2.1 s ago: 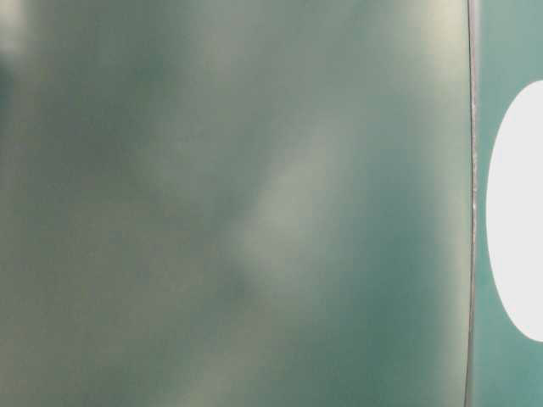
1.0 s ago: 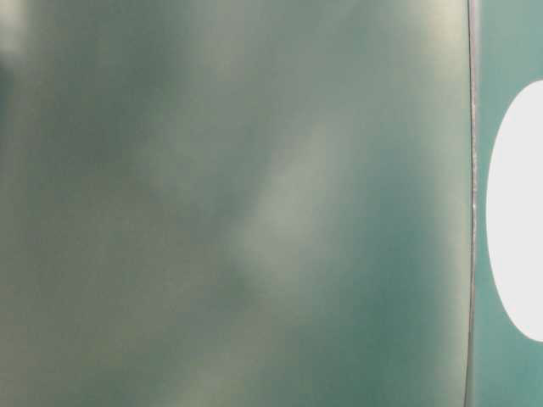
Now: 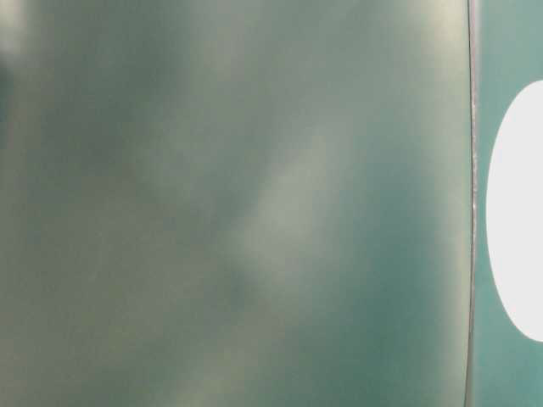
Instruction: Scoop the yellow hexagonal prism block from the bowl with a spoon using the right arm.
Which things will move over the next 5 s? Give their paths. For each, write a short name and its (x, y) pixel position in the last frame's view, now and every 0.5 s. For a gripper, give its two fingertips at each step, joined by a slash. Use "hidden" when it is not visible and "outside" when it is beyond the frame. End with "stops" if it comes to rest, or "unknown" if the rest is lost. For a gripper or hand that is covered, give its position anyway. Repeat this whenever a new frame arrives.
red plastic spoon: hidden hidden hidden hidden (506, 19) (431, 46) (389, 71) (421, 90) (452, 102) (479, 109) (494, 104)
robot's right gripper: outside outside outside outside outside outside (339, 19)/(354, 31) (367, 56)/(380, 61) (411, 76)/(418, 77) (433, 82)/(431, 77) (450, 87)/(445, 81)

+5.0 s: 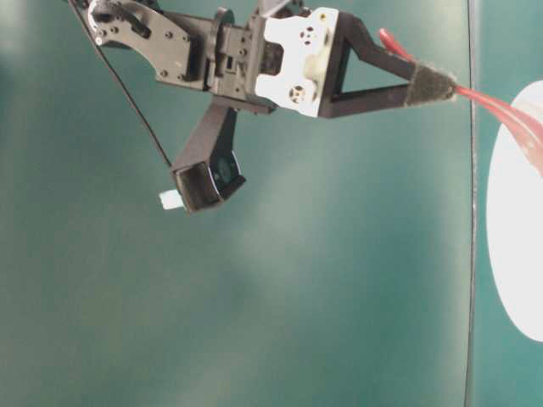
red plastic spoon: (494, 104) (503, 99) (512, 96) (522, 105) (529, 122) (527, 153) (529, 175) (534, 146) (536, 93) (537, 103) (537, 103)
robot's right gripper: (450, 87)/(445, 81) (467, 85)/(461, 80) (475, 85)/(469, 79) (489, 93)/(482, 87) (512, 118)/(502, 110) (502, 164)/(494, 152) (515, 191)/(505, 176) (523, 198)/(514, 185) (507, 199)/(498, 186) (480, 184)/(471, 174) (478, 176)/(468, 167)

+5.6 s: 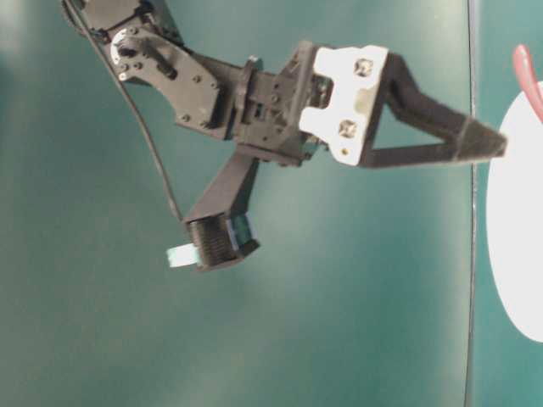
red plastic spoon: (537, 103) (537, 103) (537, 103) (537, 103) (537, 103) (535, 113) (521, 173) (464, 139) (480, 49) hidden hidden
robot's right gripper: (498, 166)/(472, 167) outside/(513, 147) outside/(524, 147) outside/(530, 146) outside/(537, 141) outside/(541, 140) (503, 149)/(486, 150) (437, 105)/(430, 109) outside outside outside

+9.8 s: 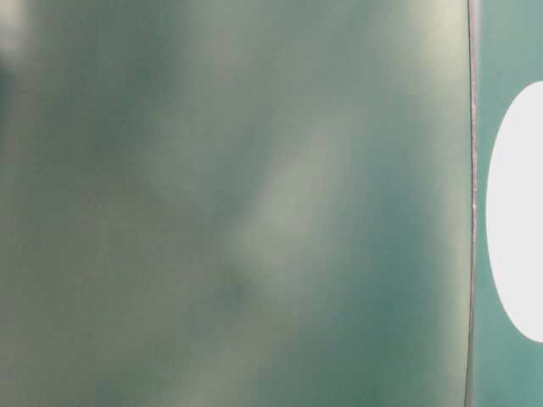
red plastic spoon: hidden hidden hidden hidden hidden hidden (442, 52) (453, 65) (472, 89) (491, 104) (517, 95)
robot's right gripper: outside outside outside outside outside outside outside/(412, 0) (391, 19)/(397, 30) (424, 63)/(429, 66) (445, 84)/(447, 82) (480, 83)/(478, 81)

